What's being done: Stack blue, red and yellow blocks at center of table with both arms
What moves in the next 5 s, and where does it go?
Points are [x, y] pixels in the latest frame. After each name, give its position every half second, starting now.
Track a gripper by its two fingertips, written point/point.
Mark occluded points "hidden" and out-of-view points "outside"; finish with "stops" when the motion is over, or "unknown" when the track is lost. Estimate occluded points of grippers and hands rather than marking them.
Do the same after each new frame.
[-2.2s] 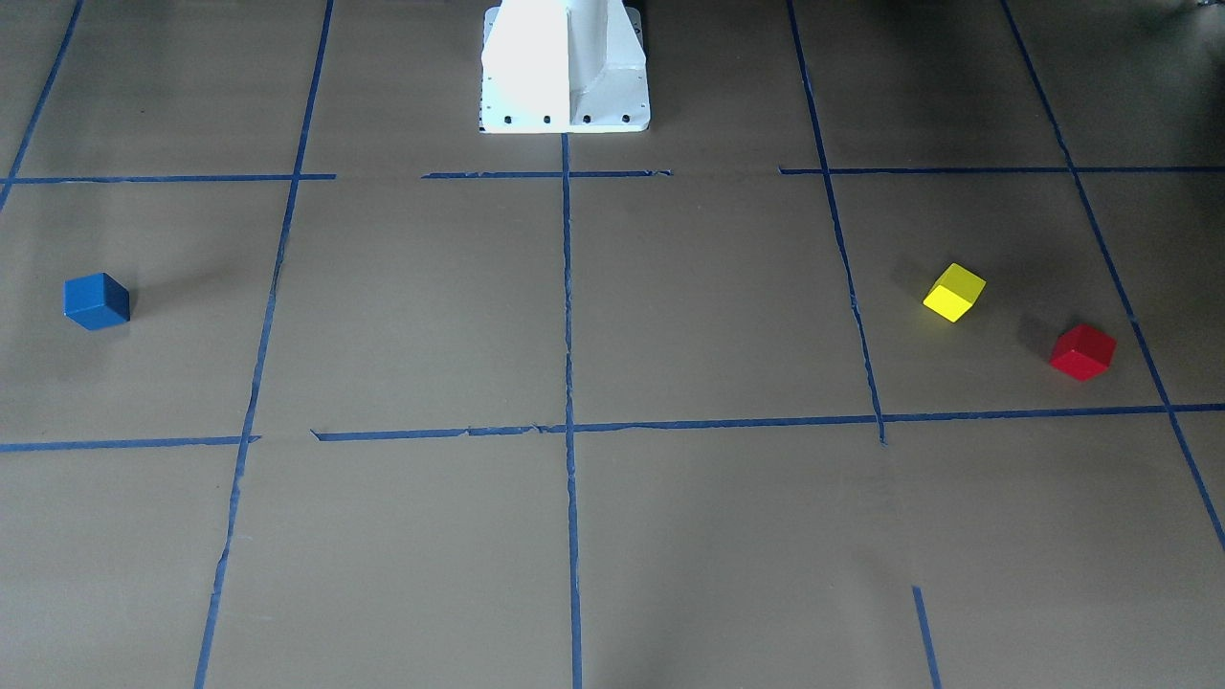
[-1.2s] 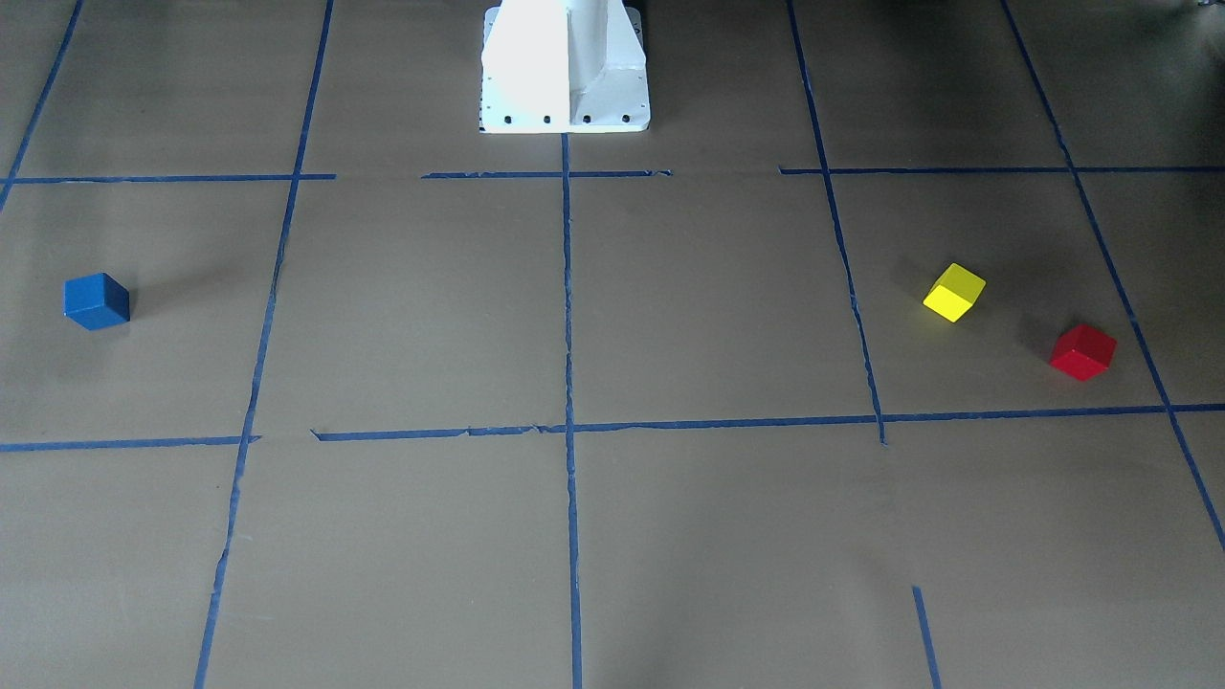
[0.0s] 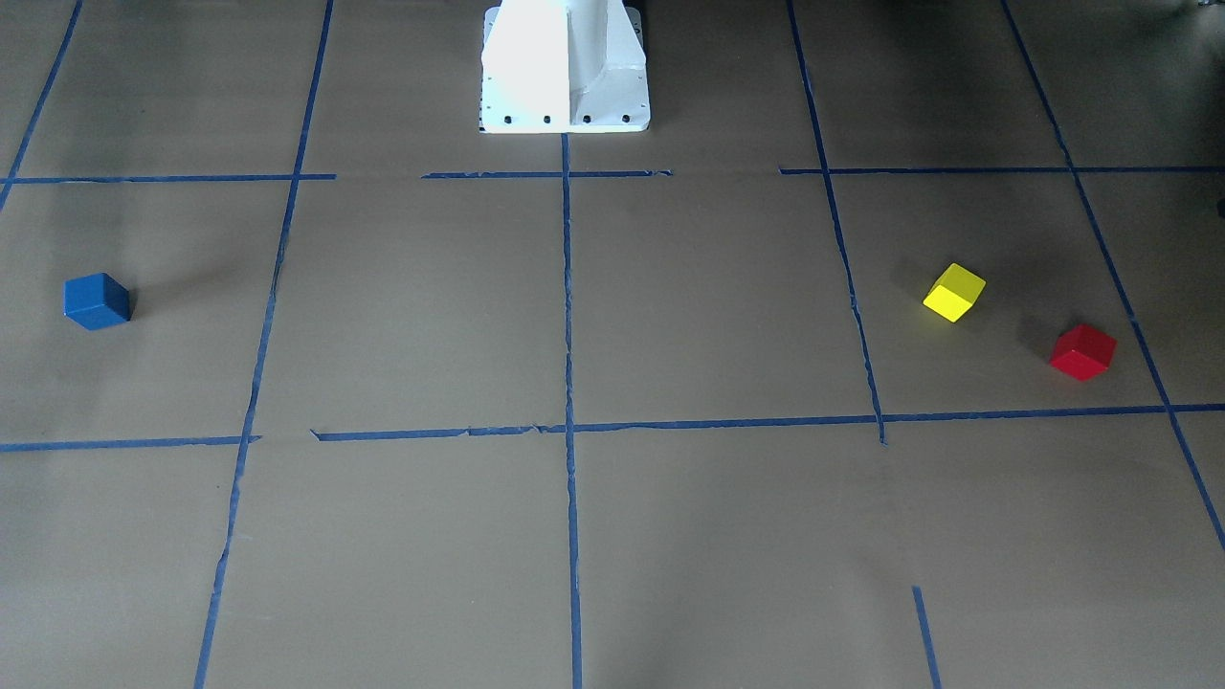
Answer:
blue block: [98, 300] [98, 300] [98, 300] [112, 302] [165, 309] [250, 309] [428, 292] [521, 309] [568, 318] stops
robot's right gripper: outside [65, 283]/outside [107, 286]/[33, 310] [115, 289]/[49, 310] [127, 300]/[86, 315] [268, 300]/[230, 316] [458, 284]/[419, 292] [574, 306]/[534, 307] [589, 316]/[550, 318] stops

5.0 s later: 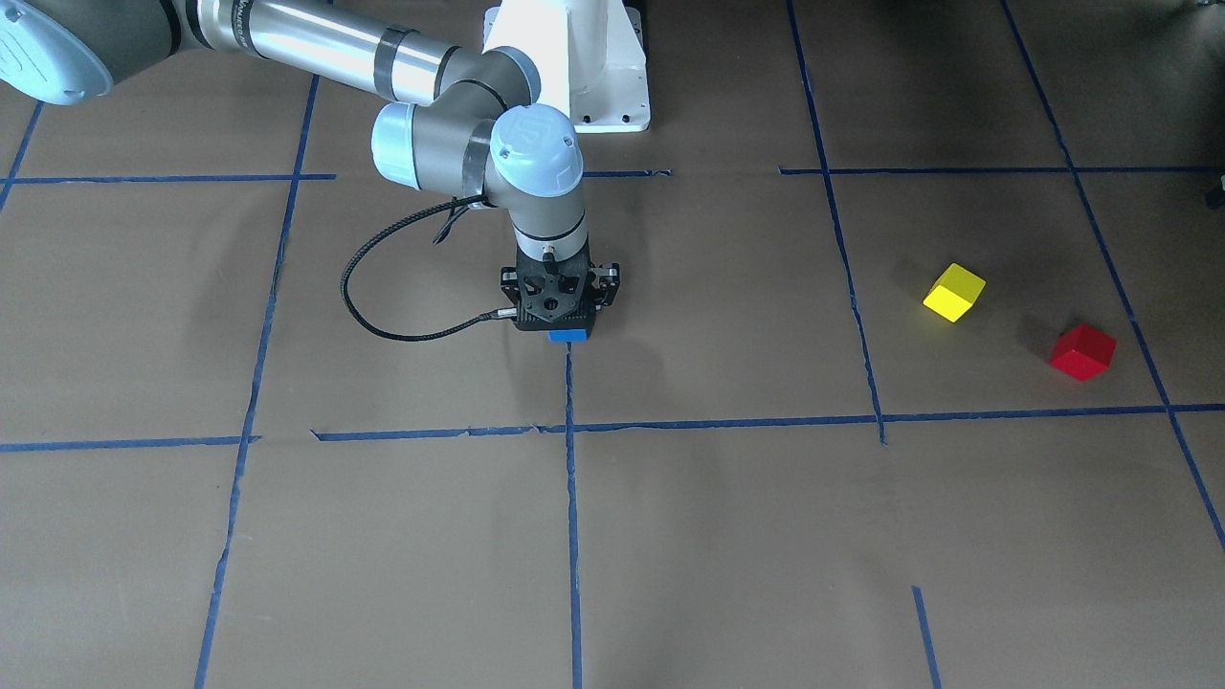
red block: [1081, 352] [1081, 352] [1081, 352] [1081, 352] [1081, 352] [1081, 352] [1081, 352] [1071, 355] [1059, 359] [1048, 363] [929, 338]
robot's left gripper: outside/[1209, 205] outside/[1171, 220] [1125, 283]/[1060, 252] [1039, 307]/[977, 274] [1062, 328]/[998, 295] [1132, 352]/[1061, 326] [1130, 362]/[1063, 338] [1127, 362]/[1062, 338] [1113, 368]/[1061, 348] [1075, 373]/[1038, 358] [985, 365]/[948, 357]
robot's right gripper: [586, 316]/[548, 317] [599, 306]/[533, 311] [482, 274]/[409, 282] [374, 262]/[298, 275] [355, 262]/[280, 275] [353, 263]/[278, 276] [355, 262]/[280, 276] [356, 262]/[281, 275] [355, 262]/[280, 275] [340, 255]/[264, 268] [254, 249]/[175, 257]

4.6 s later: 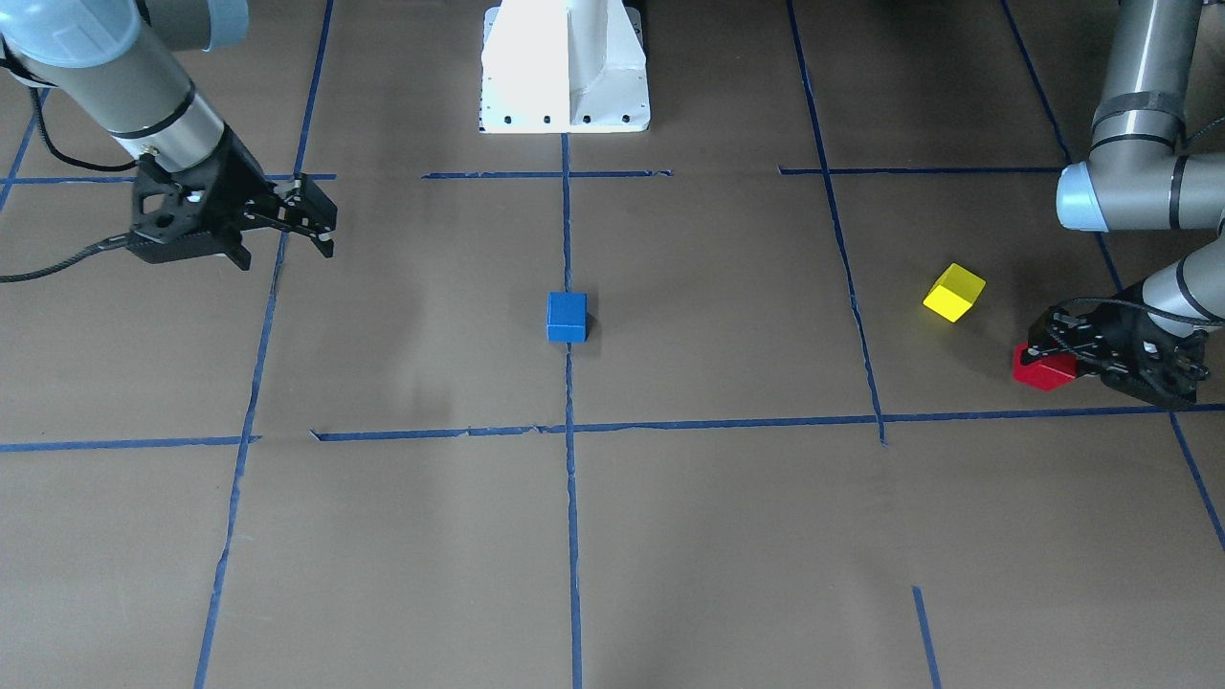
red block: [1045, 364] [896, 331] [747, 298] [599, 265] [578, 276] [568, 291] stops
robot's left gripper: [1058, 375]/[1022, 361] [950, 356]/[913, 349] [745, 307]/[708, 307] [615, 271]/[573, 270] [578, 280]/[536, 280] [584, 299]/[543, 298] [586, 299]/[546, 298] [585, 305]/[545, 303] [583, 306]/[543, 305] [586, 305]/[539, 303] [593, 293]/[520, 288]
robot's right gripper: [326, 252]/[250, 264] [236, 250]/[156, 258] [173, 256]/[88, 265] [129, 258]/[40, 269] stops

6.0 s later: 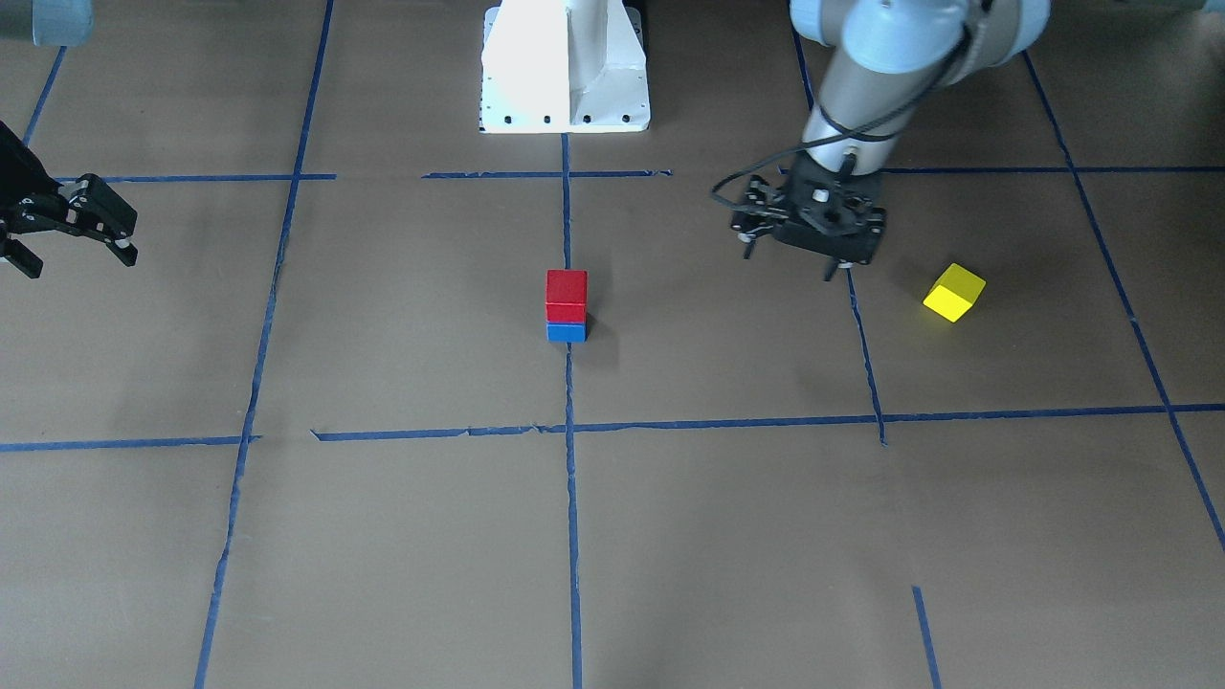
yellow block: [953, 293] [953, 293] [953, 293] [953, 293] [953, 293] [953, 293] [940, 296] [915, 301] [738, 288] [624, 276] hidden
robot's left gripper: [821, 278]/[749, 258] [981, 295]/[910, 268] [1041, 328]/[974, 299] [1012, 330]/[952, 300] [990, 318]/[934, 286] [973, 315]/[919, 284] [974, 322]/[938, 304] [939, 323]/[903, 305] [748, 301]/[707, 289] [609, 296]/[564, 290] [590, 288]/[547, 284]
robot's right gripper: [130, 261]/[41, 272] [115, 254]/[27, 268] stops

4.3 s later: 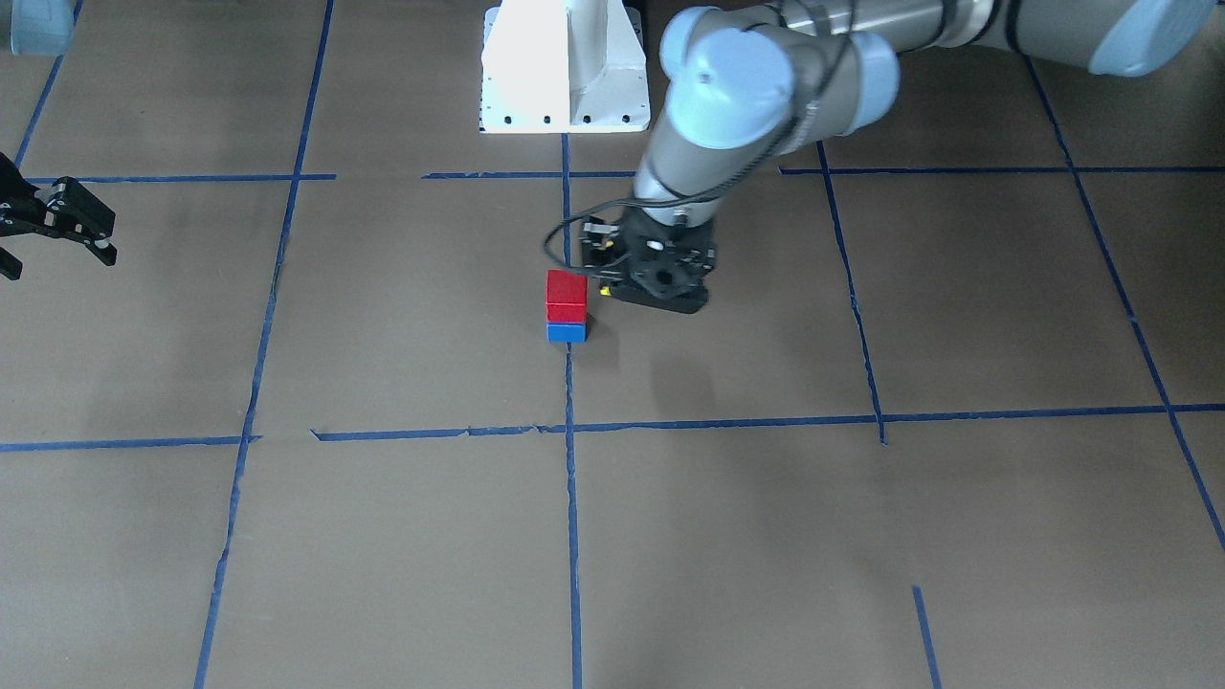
yellow block: [624, 276] hidden hidden hidden hidden hidden [569, 270] stops
robot's left gripper: [653, 294]/[609, 285] [591, 290]/[547, 285] [585, 286]/[541, 282] [584, 296]/[540, 291] [586, 298]/[543, 294] [595, 295]/[524, 288] [591, 283]/[514, 273] [714, 259]/[635, 243] [954, 261]/[876, 238] [1207, 264]/[1127, 243] outside
robot's right gripper: [109, 260]/[22, 273] [110, 260]/[22, 273] [110, 258]/[22, 271] [109, 259]/[21, 272] [110, 259]/[22, 272] [109, 260]/[22, 273] [110, 259]/[23, 273] [96, 259]/[8, 273] outside outside outside

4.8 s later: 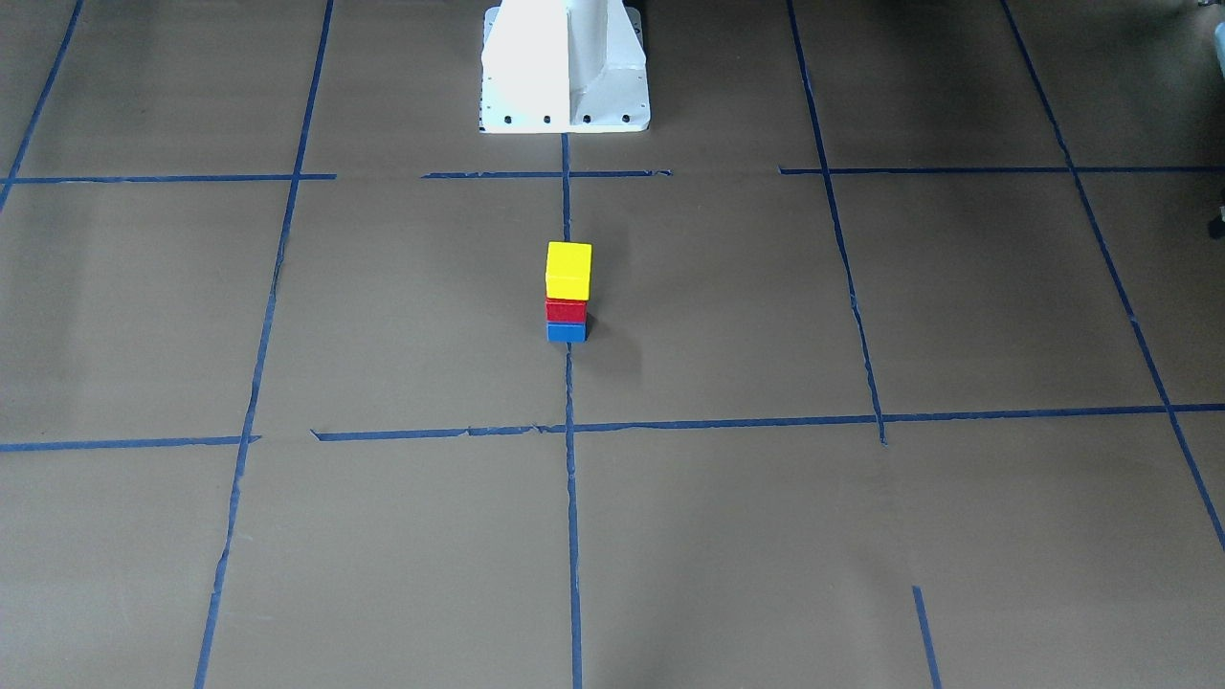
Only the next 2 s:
robot's left gripper: outside/[1209, 235] outside outside outside outside/[1220, 202]

